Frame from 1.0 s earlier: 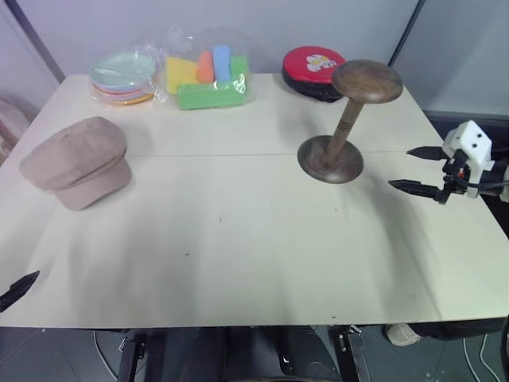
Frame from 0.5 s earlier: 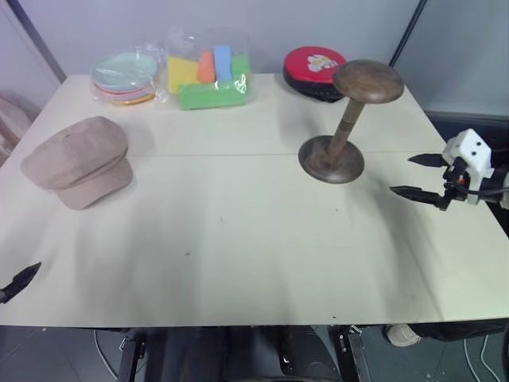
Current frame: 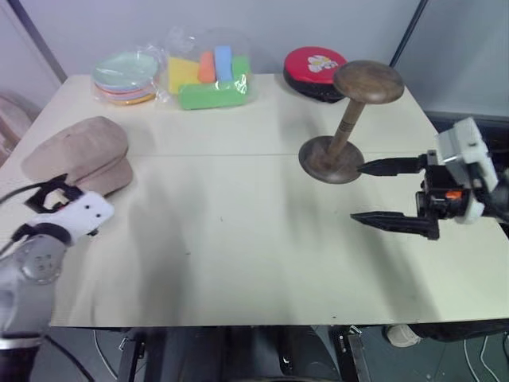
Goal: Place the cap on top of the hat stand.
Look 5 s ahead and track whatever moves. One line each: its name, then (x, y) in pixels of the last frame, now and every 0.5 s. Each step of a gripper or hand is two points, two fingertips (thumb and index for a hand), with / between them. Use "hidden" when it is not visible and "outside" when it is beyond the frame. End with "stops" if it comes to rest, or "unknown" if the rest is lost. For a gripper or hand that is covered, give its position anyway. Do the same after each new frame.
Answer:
beige cap: (78, 162) (78, 162) (82, 154) (132, 112) (258, 15) (366, 46) (374, 106) (372, 110) (361, 110) (361, 110) (357, 108)
left gripper: (68, 174)/(84, 201) (87, 166)/(94, 189) (89, 162)/(94, 177) (127, 122)/(130, 126) (225, 14)/(228, 18) (321, 56)/(319, 60) (341, 123)/(339, 127) (332, 120)/(325, 158) (236, 152)/(236, 192) (237, 128)/(239, 161) (237, 117)/(241, 151)
right gripper: (355, 169)/(350, 216) (348, 147)/(342, 198) (355, 141)/(346, 190) (380, 130)/(366, 174) (425, 109)/(402, 150) (475, 114)/(442, 151) (484, 128)/(446, 165) (458, 152)/(420, 187) (371, 156)/(335, 190) (335, 138)/(326, 167) (329, 144)/(328, 150)
human hand: outside outside outside outside outside outside outside outside outside (464, 120)/(467, 134) (418, 112)/(429, 129)

